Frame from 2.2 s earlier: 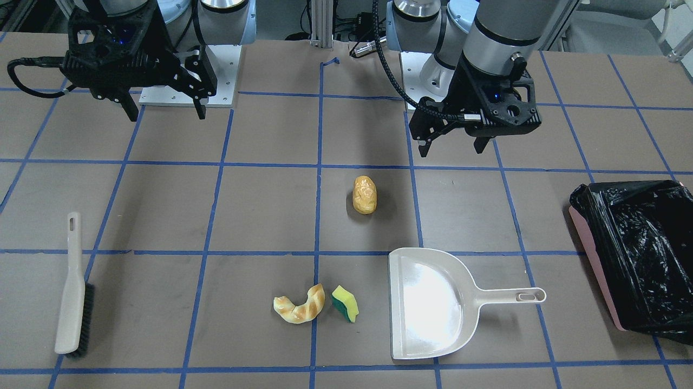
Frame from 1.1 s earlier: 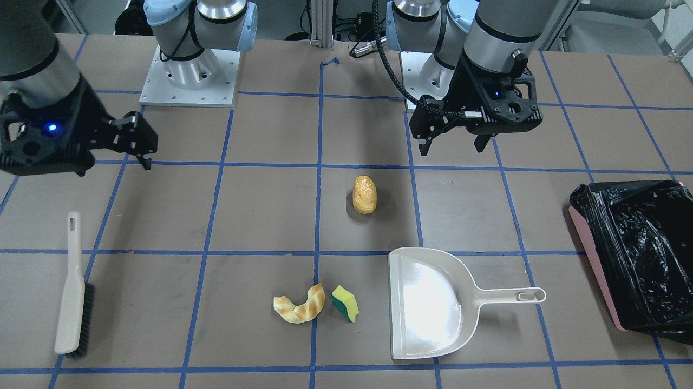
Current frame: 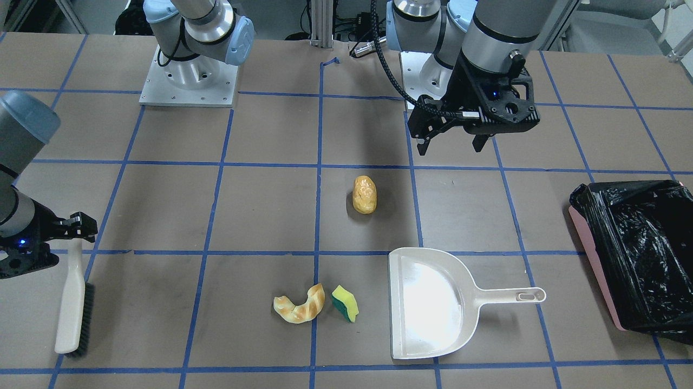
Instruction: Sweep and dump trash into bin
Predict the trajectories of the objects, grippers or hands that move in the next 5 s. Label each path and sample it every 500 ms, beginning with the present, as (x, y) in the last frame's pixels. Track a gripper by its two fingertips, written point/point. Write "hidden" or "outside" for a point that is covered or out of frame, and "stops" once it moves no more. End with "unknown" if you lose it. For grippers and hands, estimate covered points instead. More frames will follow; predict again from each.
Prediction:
white hand brush: (74, 292) (74, 292) (78, 297) (136, 305) (212, 313) (287, 322) (355, 304) (369, 291) (373, 280) (376, 268) (357, 258)
curved croissant: (300, 307) (300, 307) (300, 307) (305, 306) (312, 304) (318, 303) (382, 281) (409, 279) (429, 280) (447, 281) (444, 293)
yellow-green sponge: (345, 304) (345, 304) (345, 304) (347, 304) (348, 304) (350, 305) (385, 301) (413, 302) (440, 303) (466, 305) (469, 310)
robot's left gripper: (473, 149)/(422, 152) (476, 154)/(425, 155) (517, 168)/(467, 169) (570, 187)/(523, 187) (612, 213)/(566, 213) (605, 253)/(561, 242) (572, 292)/(530, 261) (550, 306)/(514, 269) (536, 312)/(504, 275) (531, 319)/(506, 281) (531, 324)/(512, 284)
robot's right gripper: (93, 240)/(49, 251) (88, 240)/(68, 246) (83, 241)/(69, 244) (141, 258)/(127, 260) (235, 273)/(222, 273) (301, 261)/(289, 261) (363, 245)/(352, 244) (426, 233)/(415, 232) (436, 226)/(424, 225) (391, 204)/(379, 202) (349, 181)/(337, 179)

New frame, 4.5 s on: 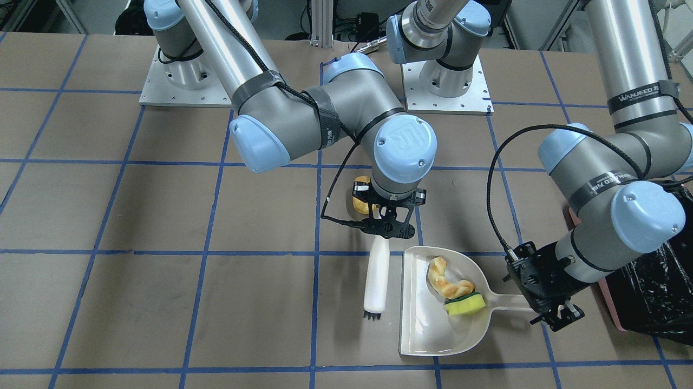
white hand brush: (377, 268) (358, 258) (339, 248) (320, 239) (318, 238) (318, 239) (318, 239) (317, 240) (320, 229) (340, 217) (374, 204)
white dustpan: (455, 301) (456, 306) (457, 310) (458, 314) (453, 276) (446, 240) (436, 223) (426, 205) stops
yellow-brown potato: (365, 194) (365, 194) (365, 194) (365, 194) (365, 194) (365, 194) (365, 194) (365, 194) (365, 194) (378, 195) (401, 197)
curved croissant: (447, 281) (444, 293) (442, 304) (439, 316) (433, 286) (425, 256) (416, 238) (406, 221) (405, 220) (407, 221) (413, 224)
yellow-green sponge: (466, 305) (468, 310) (471, 315) (474, 320) (467, 286) (458, 253) (447, 235) (436, 216) stops
robot's left gripper: (531, 319)/(506, 280) (531, 324)/(512, 284) (527, 318)/(511, 280) (519, 304)/(512, 289) (520, 278)/(514, 263) (504, 235)/(500, 222) (489, 207)/(486, 195) (480, 203)/(477, 191) stops
robot's right gripper: (393, 205)/(381, 204) (350, 181)/(338, 180) (336, 176)/(325, 175) (336, 177)/(324, 175) (336, 177)/(325, 175) (336, 177)/(325, 176) (335, 177)/(324, 176) (334, 178)/(322, 176) (334, 177)/(323, 175) (355, 152)/(345, 150) (387, 141)/(377, 140)

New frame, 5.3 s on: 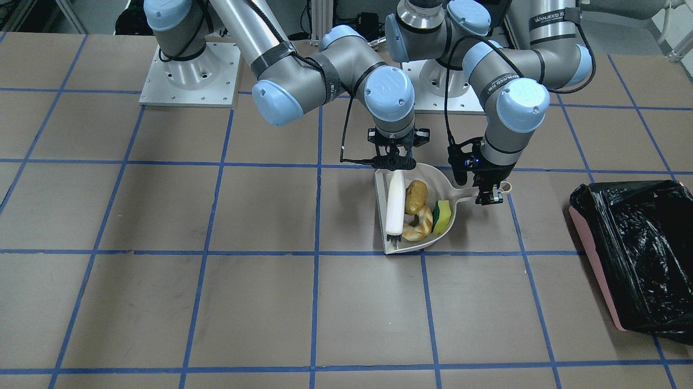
white hand brush: (395, 196) (381, 208) (314, 236) (215, 264) (107, 293) (75, 297) (70, 297) stops
white dustpan: (423, 204) (423, 204) (423, 205) (423, 206) (423, 206) (423, 206) (426, 208) (436, 215) (446, 222) (458, 229) (535, 216)
yellow-brown potato: (416, 198) (404, 203) (403, 203) (402, 204) (402, 204) (402, 205) (404, 207) (415, 213) (426, 219) (439, 224) (515, 210)
curved croissant: (417, 226) (413, 229) (413, 229) (413, 230) (413, 230) (413, 230) (415, 233) (429, 241) (443, 248) (457, 255) hidden
yellow-green sponge: (442, 216) (440, 216) (440, 216) (440, 217) (440, 217) (440, 217) (442, 219) (454, 223) (466, 228) (478, 232) hidden
robot's left gripper: (477, 202)/(474, 191) (477, 202)/(474, 191) (477, 202)/(474, 191) (477, 203)/(474, 191) (478, 203)/(474, 191) (477, 203)/(474, 192) (479, 204)/(475, 193) (480, 208)/(477, 196) (482, 211)/(478, 199) (524, 213)/(516, 201) (626, 194)/(613, 182)
robot's right gripper: (406, 146)/(396, 146) (394, 158)/(384, 157) (336, 172)/(324, 172) (209, 220)/(196, 219) (121, 242)/(109, 241) (95, 247)/(82, 247) (93, 246)/(80, 246) (93, 242)/(50, 242) (67, 189)/(10, 187) (114, 132)/(58, 128) (182, 119)/(127, 113)

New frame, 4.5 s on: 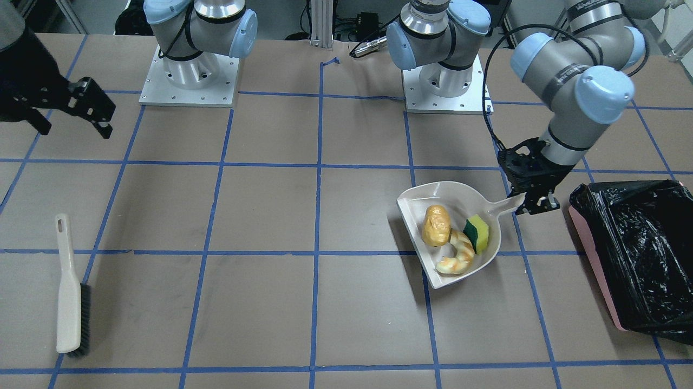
white dustpan: (456, 229) (533, 216) (610, 204) (687, 191) (692, 194) (692, 203) (692, 214) (692, 223) (692, 227) (692, 231) (689, 232)
yellow-brown potato: (436, 225) (512, 210) (588, 195) (664, 181) (671, 184) (655, 195) (635, 207) (620, 216) stops
yellow-green sponge: (478, 232) hidden hidden hidden hidden hidden hidden hidden hidden hidden (682, 268)
robot's left gripper: (521, 213)/(513, 201) (623, 195)/(610, 183) outside/(691, 150) outside outside outside outside outside outside outside outside
robot's right gripper: (112, 133)/(55, 130) (180, 118)/(125, 112) (196, 147)/(141, 140) stops

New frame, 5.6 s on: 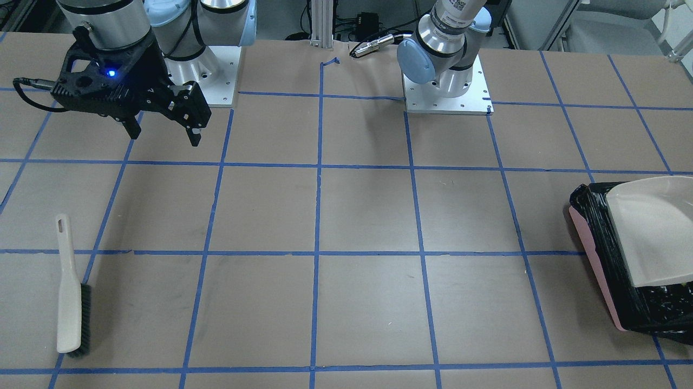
white dustpan: (680, 228) (594, 245) (528, 265) (495, 284) (471, 303) (458, 317) (454, 326) (450, 335) (448, 323) (446, 311) (444, 299)
robot's left gripper: outside (679, 236)/(669, 221) (600, 257)/(590, 241) (554, 275)/(546, 260) (530, 297)/(522, 282) (520, 315)/(513, 299) (516, 323)/(509, 307) (514, 330)/(507, 315) (508, 316)/(502, 301) (509, 301)/(505, 286) (506, 298)/(502, 282)
robot's right gripper: (196, 144)/(141, 137) (196, 144)/(141, 137) (196, 143)/(141, 137) (196, 143)/(141, 137) (196, 143)/(141, 137) (195, 143)/(140, 137) (195, 143)/(140, 137) (195, 143)/(140, 137) (193, 138)/(137, 133) (191, 120)/(133, 116) (198, 116)/(141, 113)

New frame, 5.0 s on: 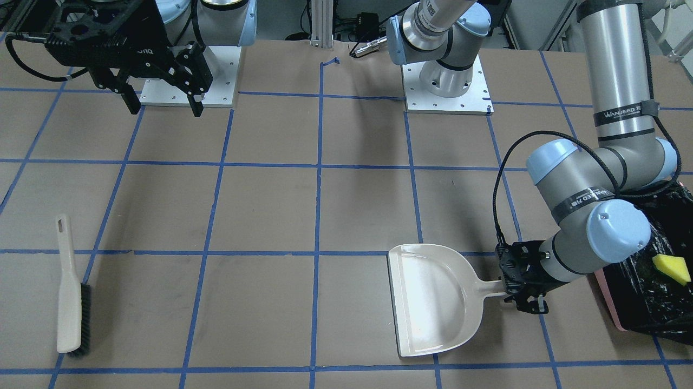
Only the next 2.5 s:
robot's left gripper: (505, 298)/(501, 282) (510, 308)/(500, 268) (526, 289)/(509, 245) (512, 226)/(482, 184) (502, 178)/(456, 148) (508, 150)/(454, 137)
robot's right gripper: (198, 115)/(141, 113) (195, 116)/(138, 113) (186, 119)/(127, 115) (184, 117)/(125, 112) stops

